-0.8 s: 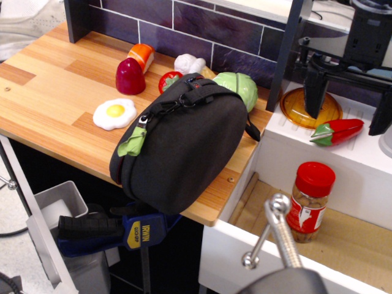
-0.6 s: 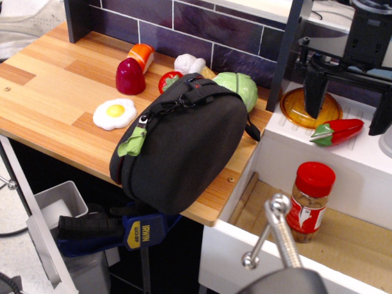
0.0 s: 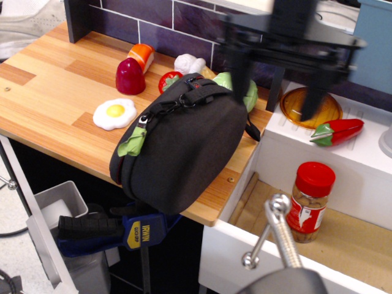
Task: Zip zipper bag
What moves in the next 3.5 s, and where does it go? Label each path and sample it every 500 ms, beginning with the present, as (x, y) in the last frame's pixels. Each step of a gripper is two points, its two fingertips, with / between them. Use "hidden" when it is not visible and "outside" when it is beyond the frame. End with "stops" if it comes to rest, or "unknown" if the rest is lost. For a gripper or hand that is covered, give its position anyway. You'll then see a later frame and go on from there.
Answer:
green zipper pull tab: (133, 142) (133, 142) (133, 142) (133, 142) (128, 146) (119, 155) hidden hidden
black robot gripper: (239, 103)/(306, 121) (160, 109)/(220, 127) (112, 121)/(165, 141) (112, 140)/(155, 162) (116, 149)/(144, 164) (111, 157)/(126, 166) (113, 171)/(124, 178) (116, 186)/(126, 193)

